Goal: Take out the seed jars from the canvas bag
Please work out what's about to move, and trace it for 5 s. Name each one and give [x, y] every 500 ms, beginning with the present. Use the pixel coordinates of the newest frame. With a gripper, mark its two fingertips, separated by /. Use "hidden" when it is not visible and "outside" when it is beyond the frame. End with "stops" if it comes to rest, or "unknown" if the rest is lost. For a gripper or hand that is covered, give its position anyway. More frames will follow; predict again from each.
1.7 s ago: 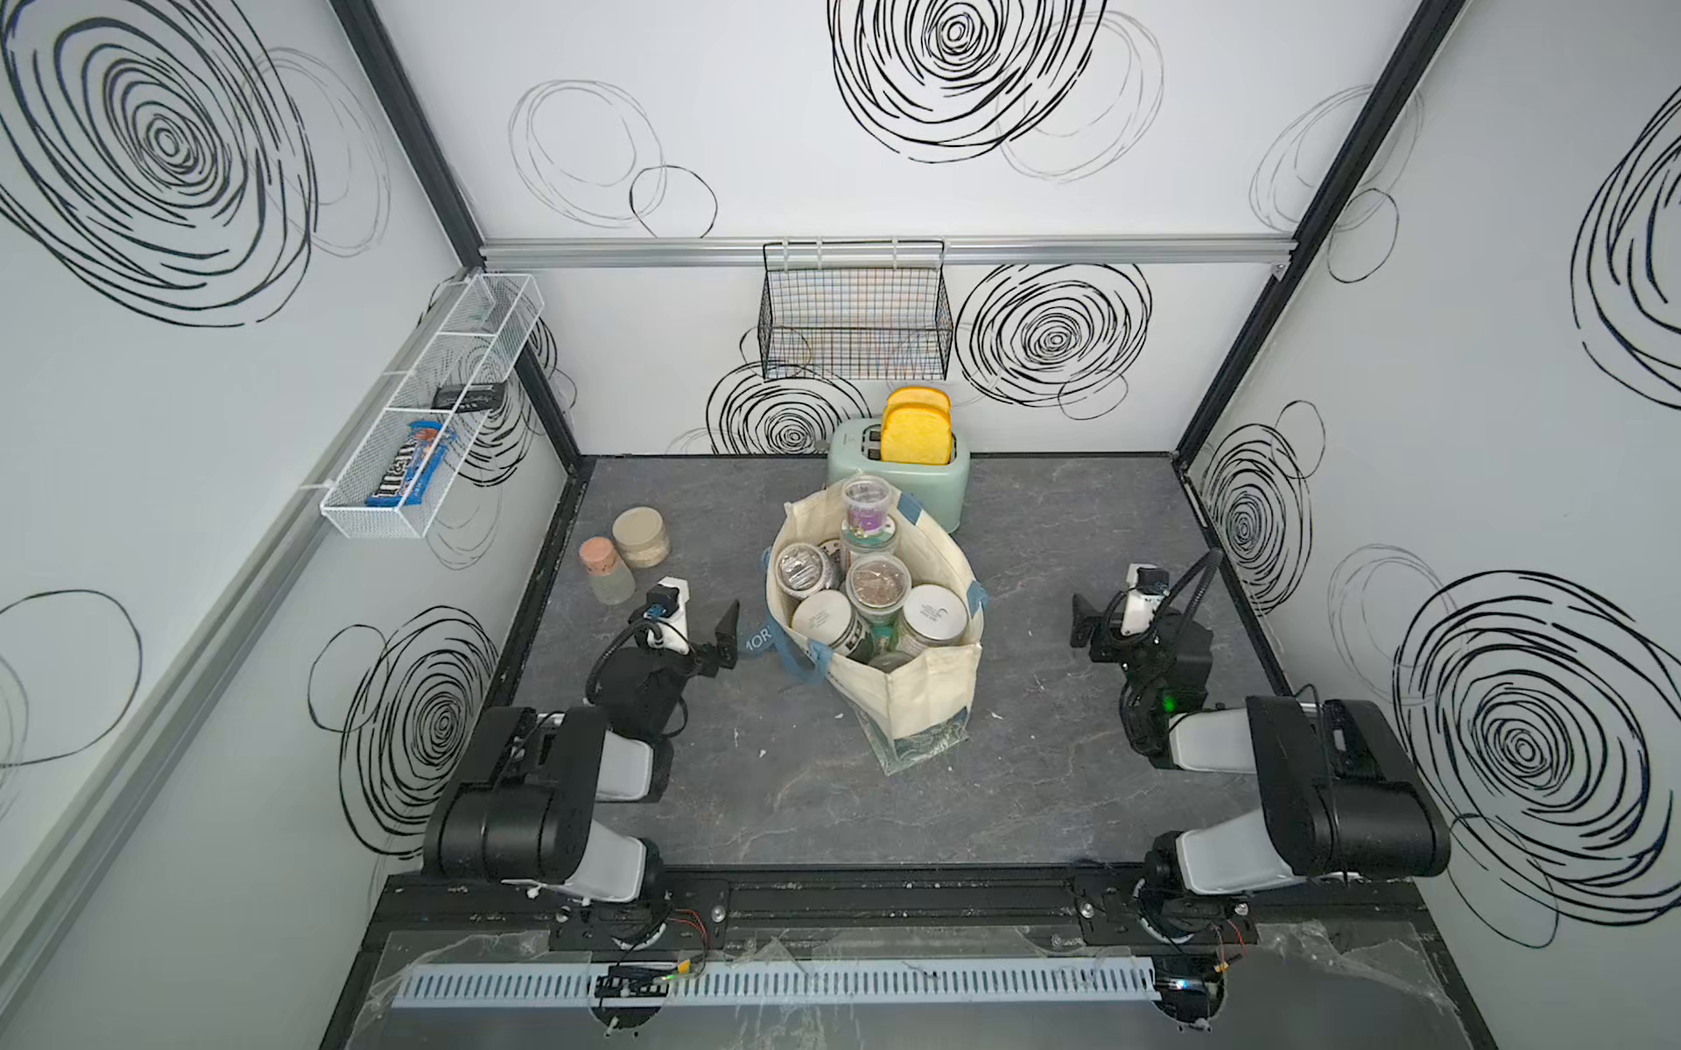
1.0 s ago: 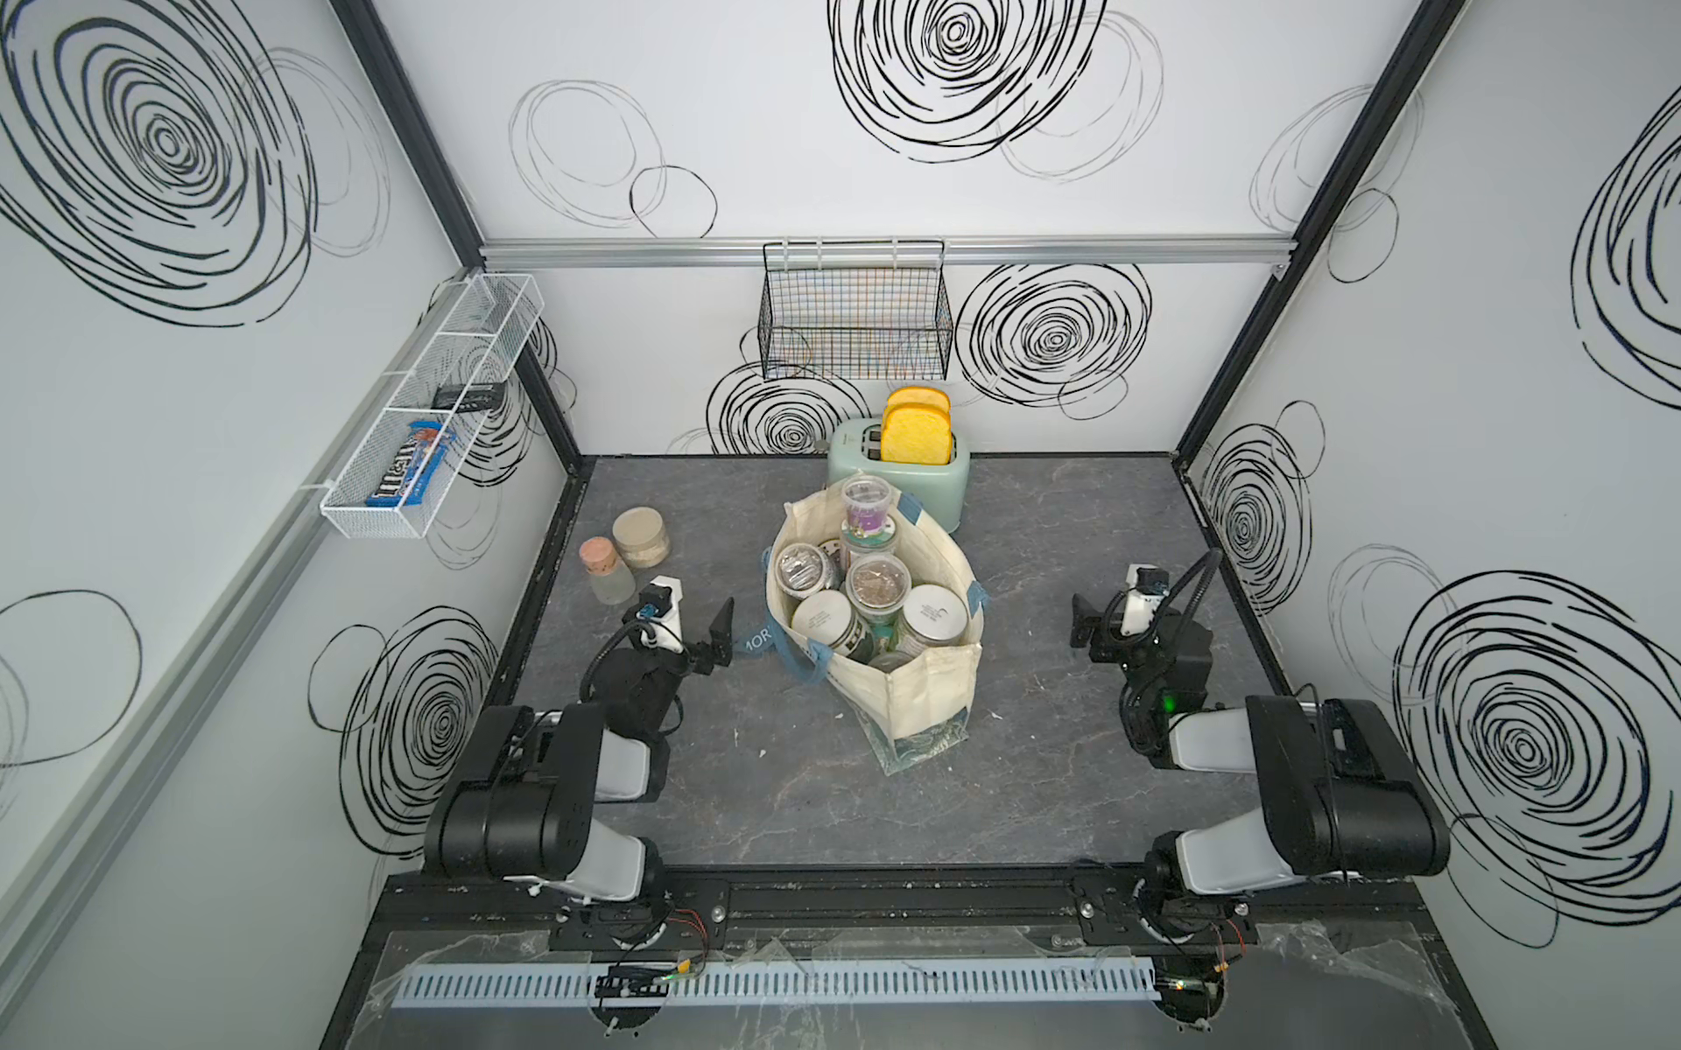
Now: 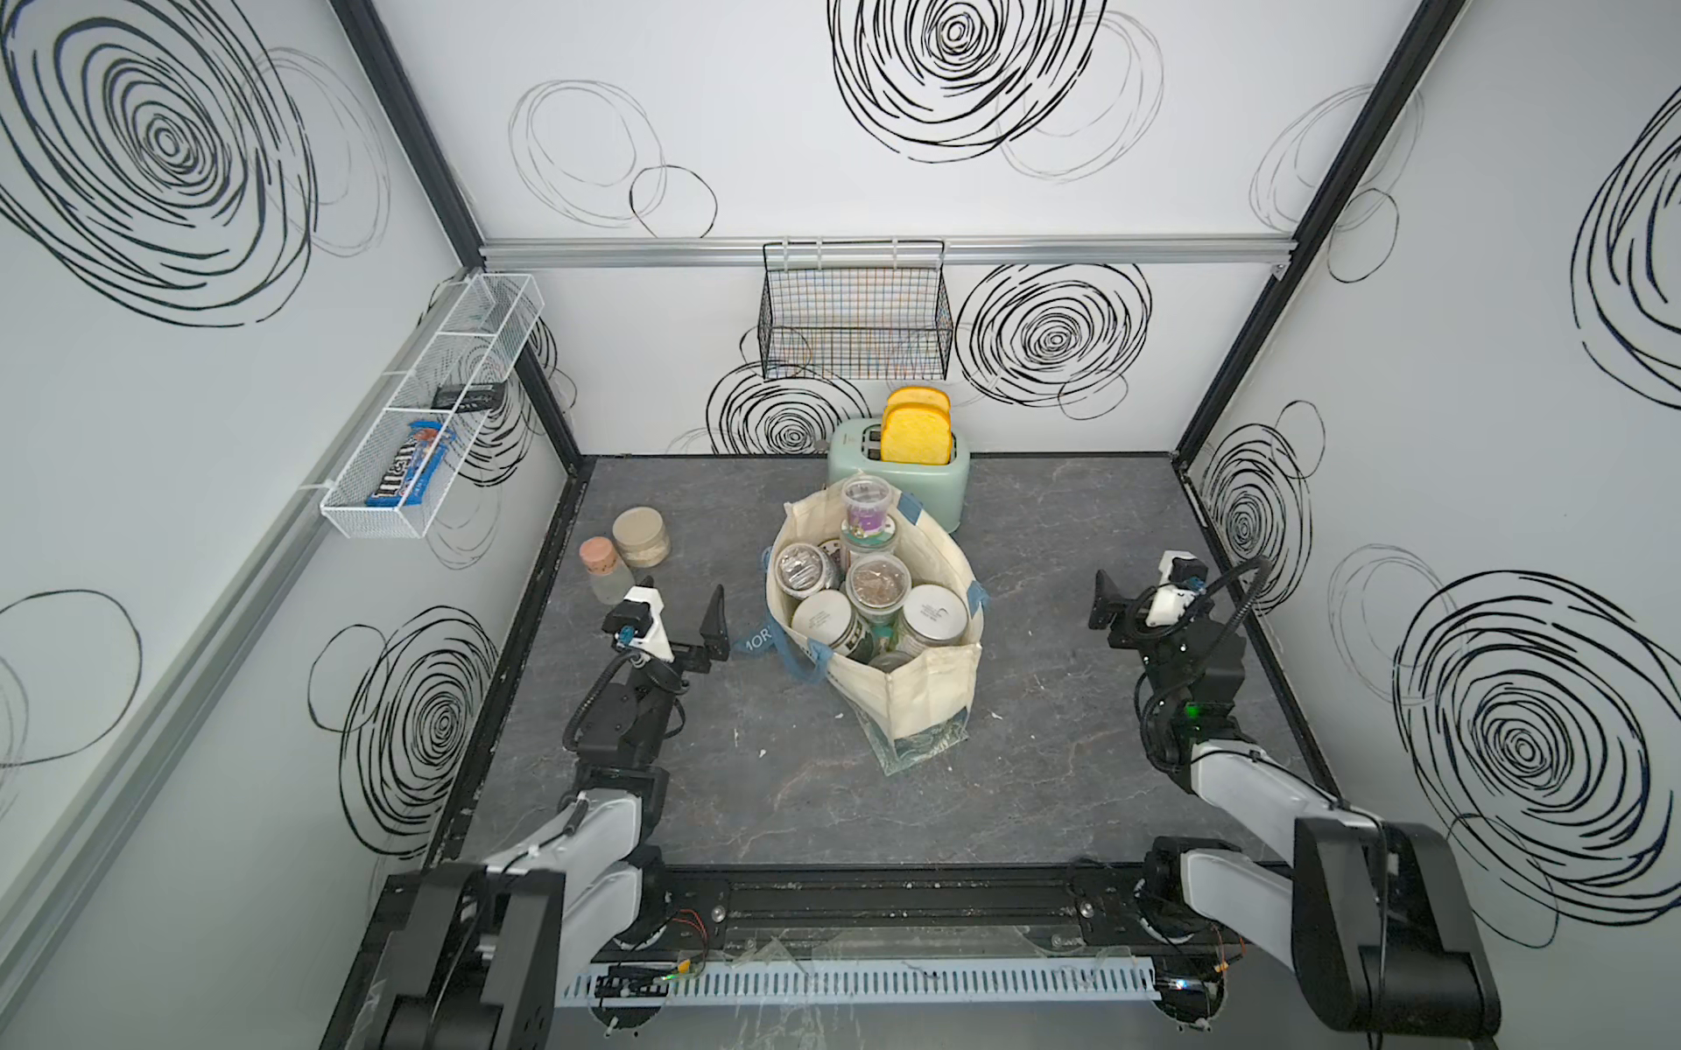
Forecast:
robot's left gripper: [650, 579]/[718, 586] [667, 526]/[727, 523] [671, 559]/[717, 546] [742, 630]/[783, 615] [764, 648]/[812, 636] [769, 642]/[814, 629] [767, 641]/[813, 628] [768, 642]/[814, 629] [774, 643]/[819, 631] [787, 640]/[820, 631] [790, 643]/[825, 633]
robot's right gripper: [1096, 574]/[1163, 577] [1122, 521]/[1180, 532] [959, 500]/[1009, 496] [837, 567]/[898, 542] [840, 591]/[904, 563] [830, 602]/[888, 573] [822, 615]/[884, 579] [849, 614]/[903, 591] [843, 606]/[887, 588] stops

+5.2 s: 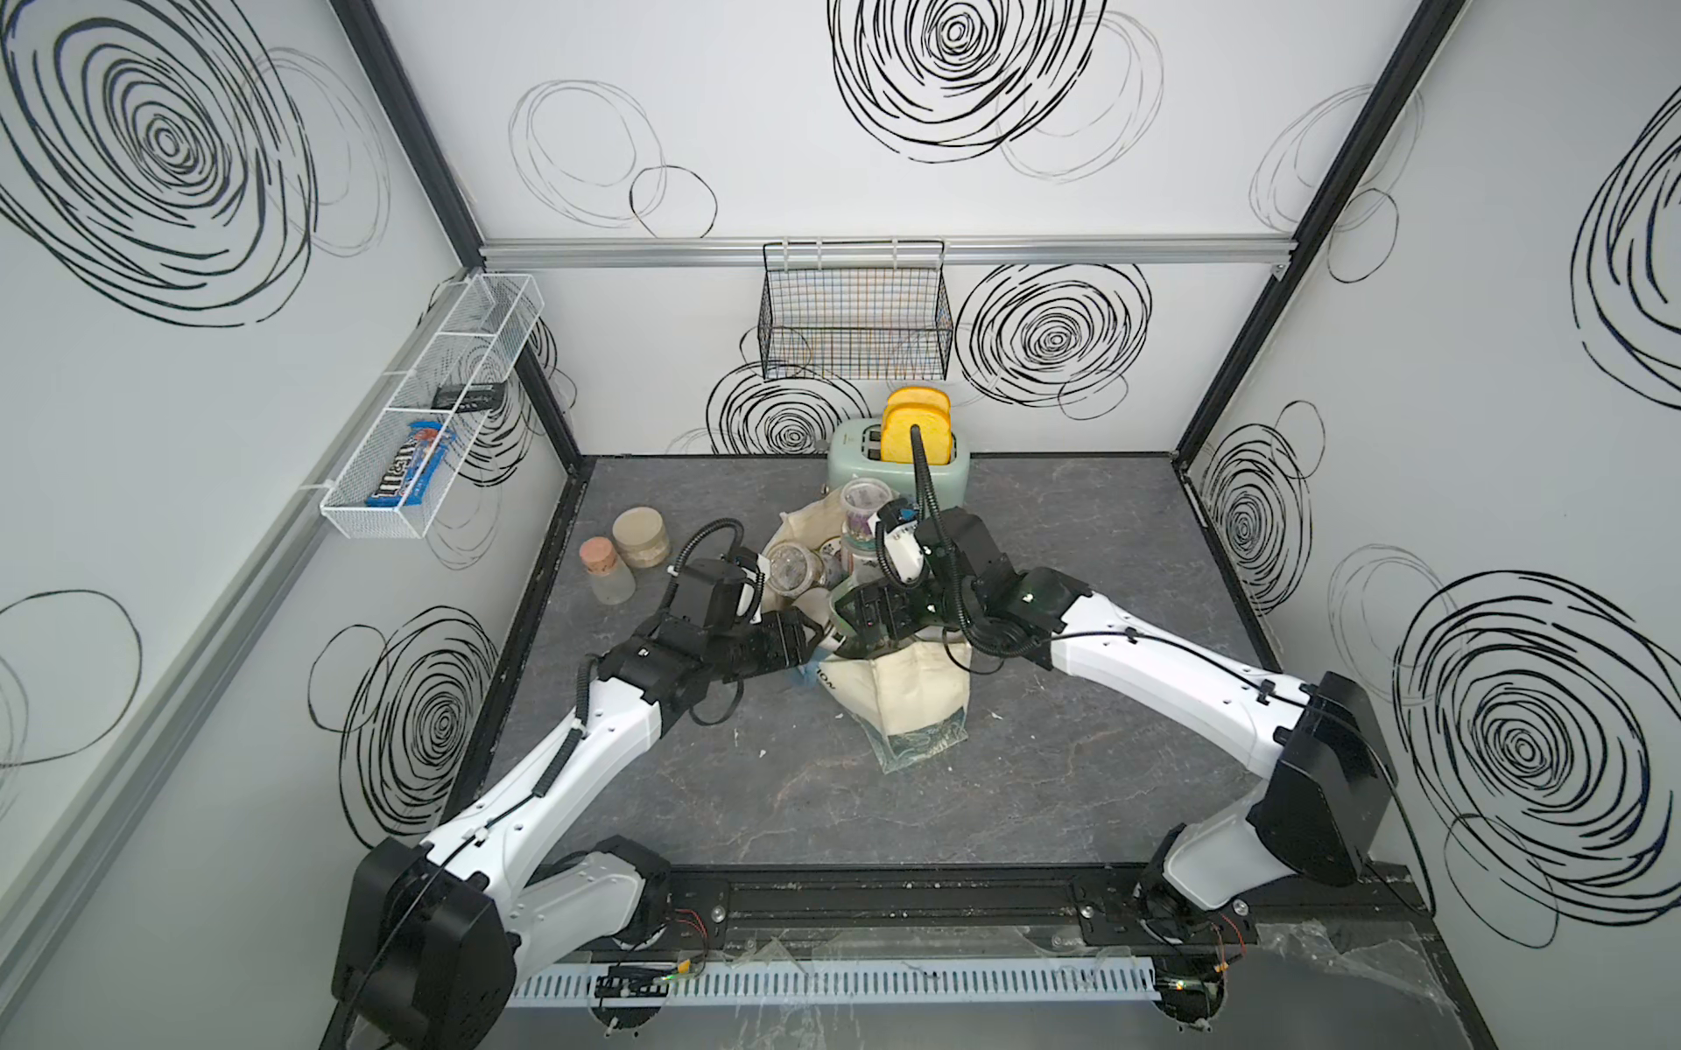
clear seed jar with green label: [854, 606] [848, 601] [836, 602] [840, 604] hidden hidden hidden hidden [1093, 594] [1081, 610] [1077, 617]
robot's left gripper: [788, 642]/[824, 633] [791, 636]/[826, 627] [791, 640]/[826, 631] [790, 639]/[825, 631] [792, 637]/[827, 629] [783, 633]/[819, 625] [759, 600]/[796, 592] stops
robot's right gripper: [836, 611]/[889, 588] [835, 609]/[881, 575] [820, 629]/[858, 590] [812, 629]/[849, 586] [828, 633]/[878, 590] [832, 628]/[869, 600] [889, 561]/[933, 542] [1071, 507]/[1122, 512] [1098, 587]/[1140, 581] [1077, 609]/[1117, 594] [1033, 588]/[1091, 574]

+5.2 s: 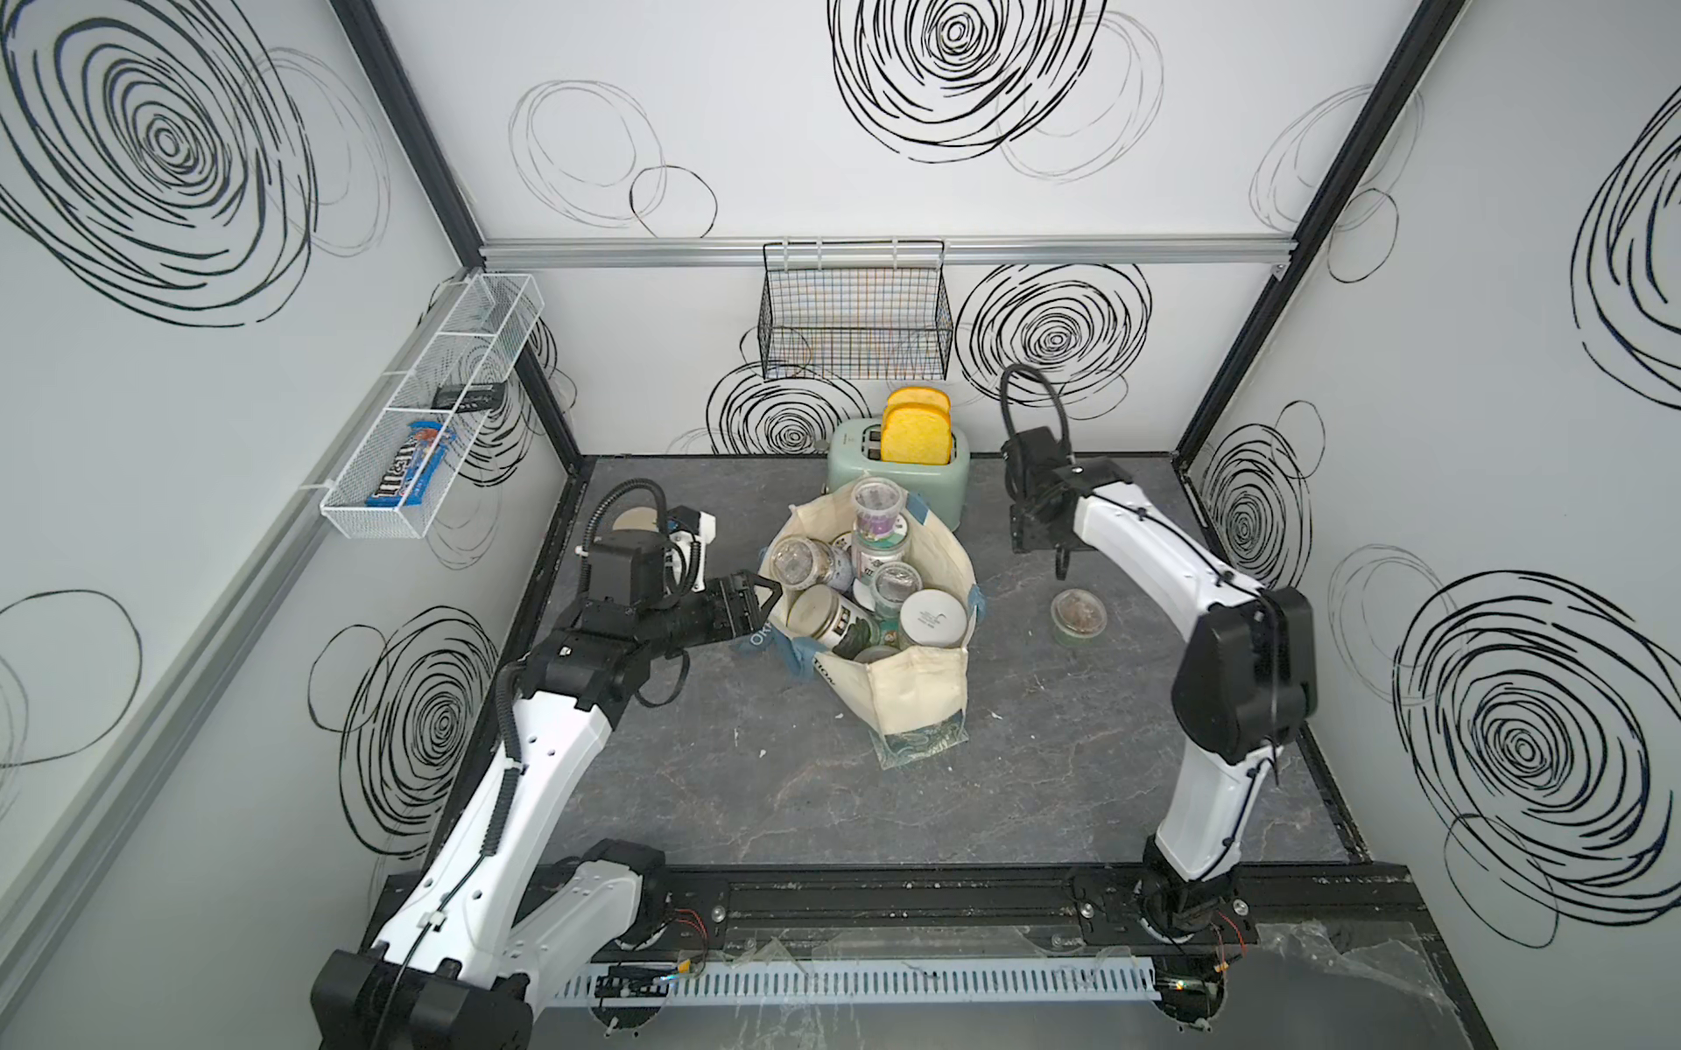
clear seed jar with purple label: [880, 512] [880, 512] [880, 517] [883, 506] [886, 495] [888, 488] hidden hidden hidden [1032, 543] [1032, 543]
robot's left gripper: [740, 599]/[779, 589] [744, 586]/[783, 576] [752, 588]/[792, 578] [754, 588]/[793, 578] [754, 588]/[793, 578] [761, 551]/[807, 549] [775, 564]/[822, 565] [770, 566]/[825, 566] [767, 573]/[822, 575] [772, 568]/[830, 571] [793, 560]/[845, 559]
robot's right gripper: [1037, 535]/[1104, 533] [874, 505]/[931, 490] [853, 535]/[909, 523] [847, 507]/[906, 495] [846, 506]/[889, 495] [941, 455]/[988, 454] [1030, 509]/[1071, 518] [1010, 535]/[1050, 544] [1006, 534]/[1059, 544] [1009, 486]/[1064, 498] [978, 492]/[1033, 493]

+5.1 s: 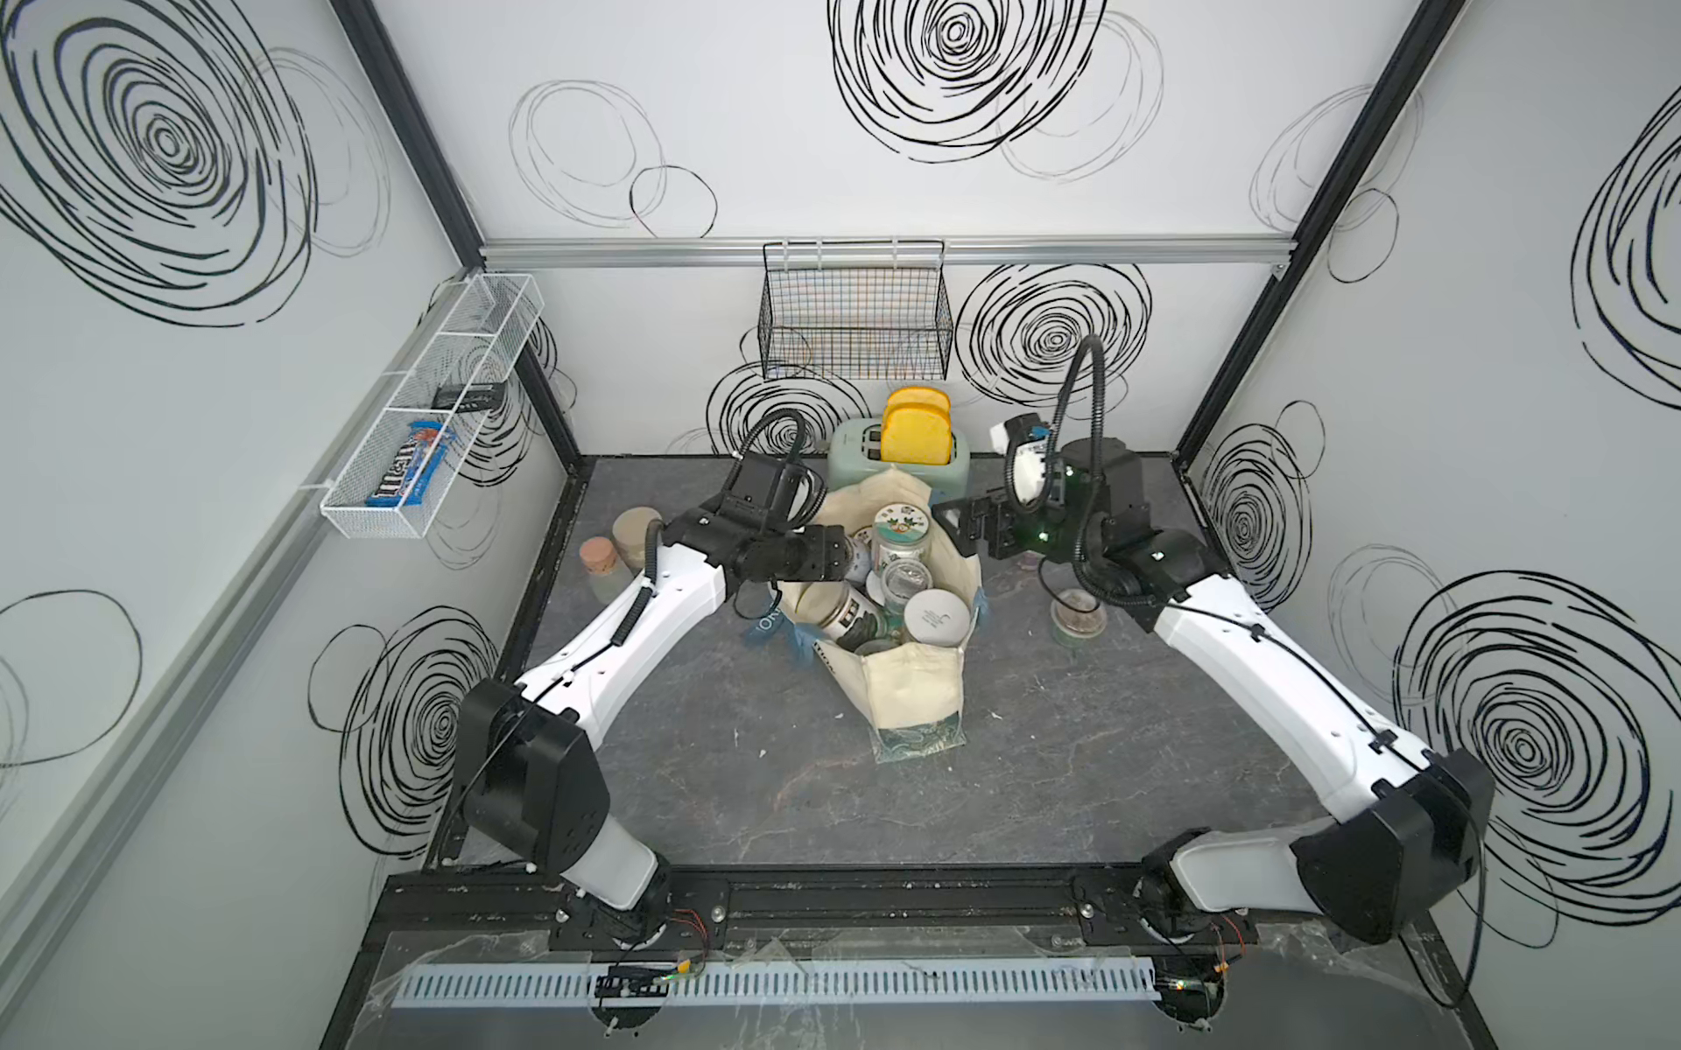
small clear jar of brown seeds: hidden [817, 553] hidden hidden hidden [896, 526] [977, 517] hidden [1022, 659] stops
robot's left gripper: [796, 559]/[850, 558] [743, 540]/[792, 528] [729, 578]/[746, 570] [752, 585]/[769, 578] [756, 584]/[774, 578] [742, 556]/[769, 549] [786, 558]/[826, 558] [746, 585]/[808, 579] [752, 626]/[804, 611] [777, 634]/[805, 624] [802, 626]/[804, 625]
robot's right gripper: [935, 510]/[988, 495] [848, 571]/[891, 521] [806, 601]/[841, 542] [796, 567]/[836, 513] [800, 557]/[830, 518] [849, 487]/[894, 453] [990, 587]/[1038, 573] [996, 652]/[1041, 651] [996, 651]/[1051, 656] [989, 577]/[1052, 575] [870, 535]/[910, 514]

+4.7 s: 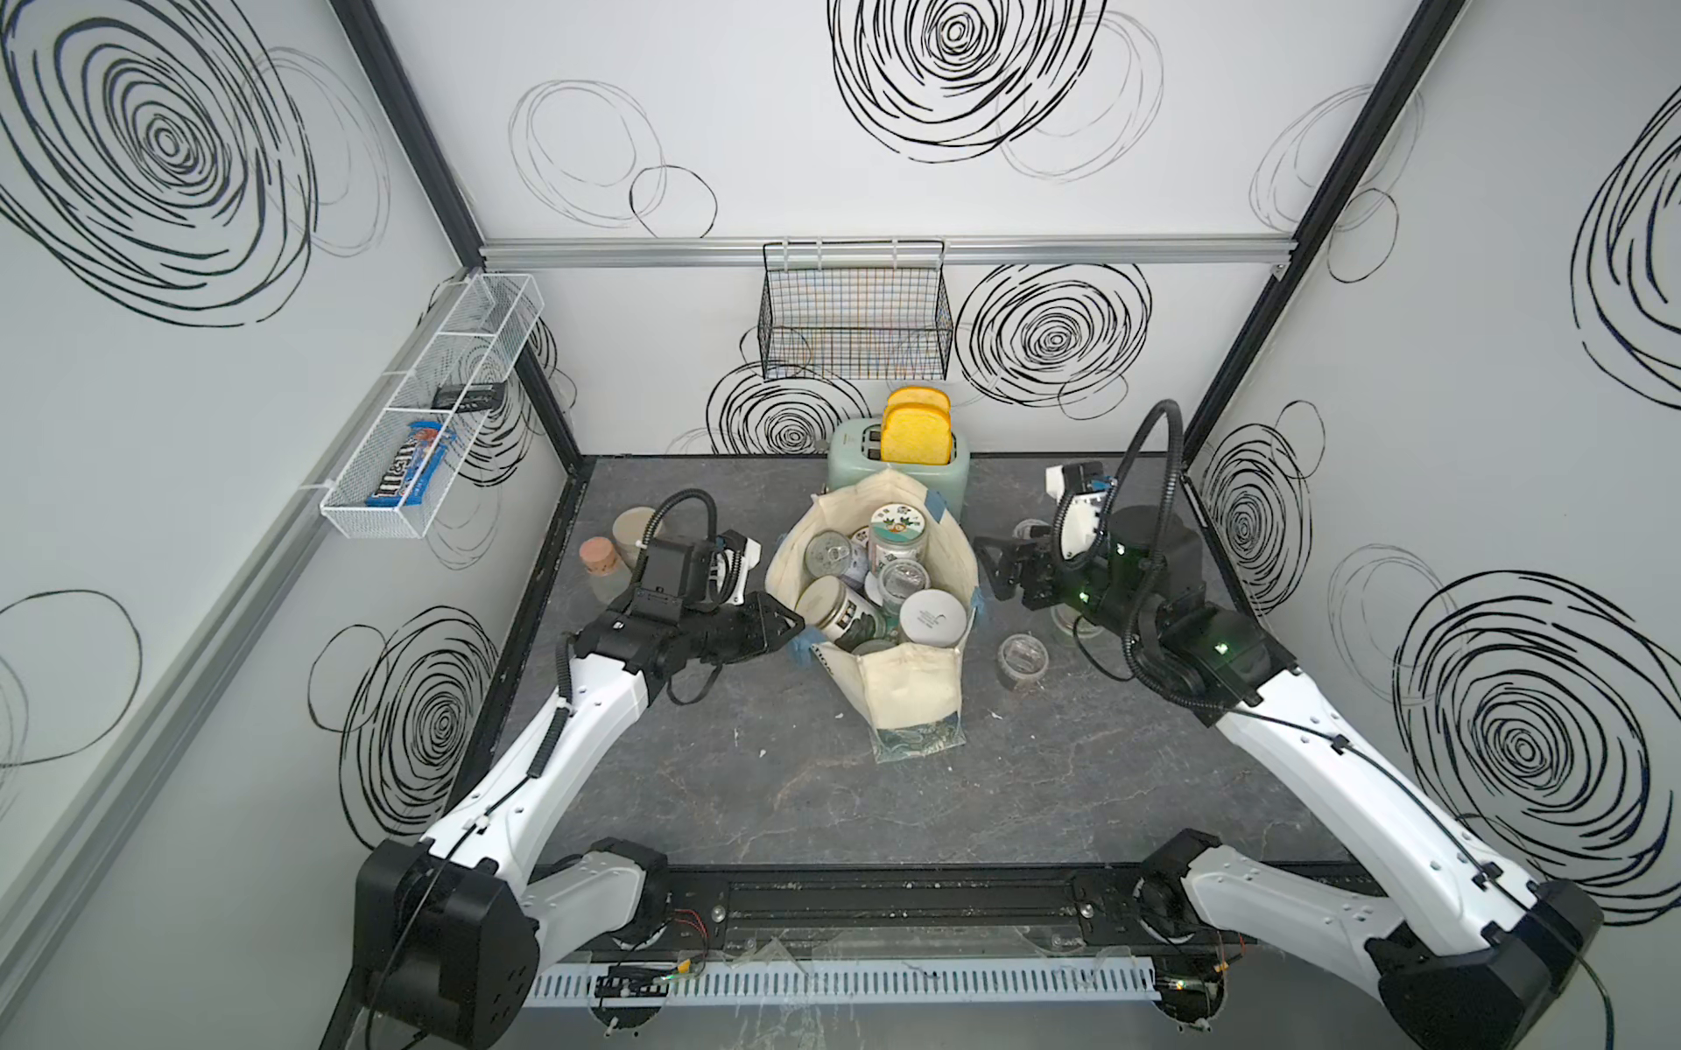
seed jar with green-and-white printed lid: [898, 533] hidden hidden hidden [898, 528] [977, 506] [1074, 517] [1117, 546] [1123, 544] hidden [1127, 543]
robot's left gripper: [793, 628]/[804, 624] [808, 623]/[809, 623] [813, 621]/[815, 621] [814, 621]/[817, 620] [815, 619]/[817, 619] [814, 620]/[816, 619] [814, 618]/[817, 618] [813, 617]/[818, 617] [768, 600]/[809, 589] [782, 589]/[816, 575] [799, 610]/[840, 600]
robot's right gripper: [971, 544]/[1027, 533] [860, 551]/[901, 533] [878, 547]/[938, 539] [872, 534]/[932, 528] [870, 522]/[923, 517] [962, 444]/[1017, 447] [1074, 511]/[1126, 530] [1104, 520]/[1152, 543] [1107, 523]/[1162, 548] [1021, 449]/[1080, 456] [868, 527]/[923, 511]

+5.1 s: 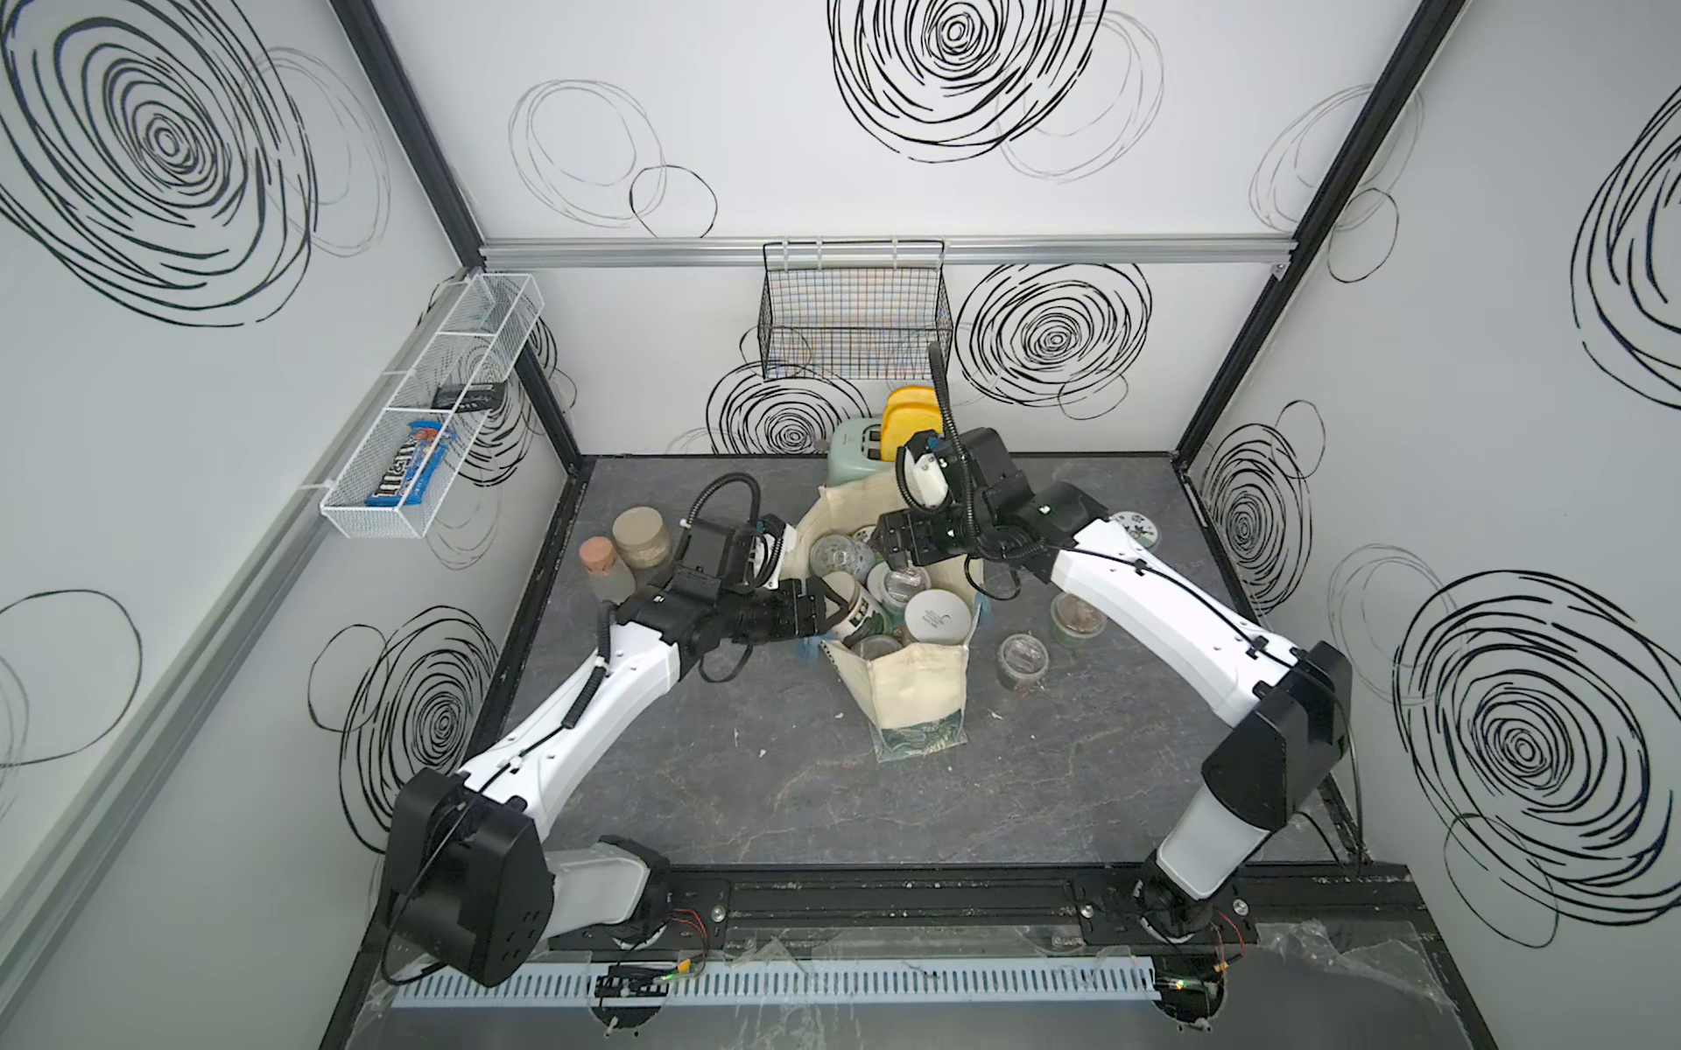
clear seed jar with teal label: [901, 585] [901, 583] hidden [898, 559] hidden hidden [1048, 718] [1039, 741] stops
robot's left gripper: [805, 616]/[848, 609] [820, 644]/[867, 646] [819, 644]/[867, 646] [819, 644]/[866, 646] [818, 643]/[866, 646] [790, 614]/[849, 614] [760, 584]/[807, 576] [797, 590]/[805, 588] [807, 587]/[809, 587] stops
robot's right gripper: [874, 540]/[931, 524] [873, 577]/[932, 555] [877, 591]/[930, 570] [877, 566]/[922, 550] [904, 498]/[954, 485] [1046, 660]/[1096, 662] [1029, 701]/[1076, 711] [1007, 729]/[1072, 743] [975, 584]/[1036, 589] [857, 584]/[916, 557] [838, 632]/[883, 587]

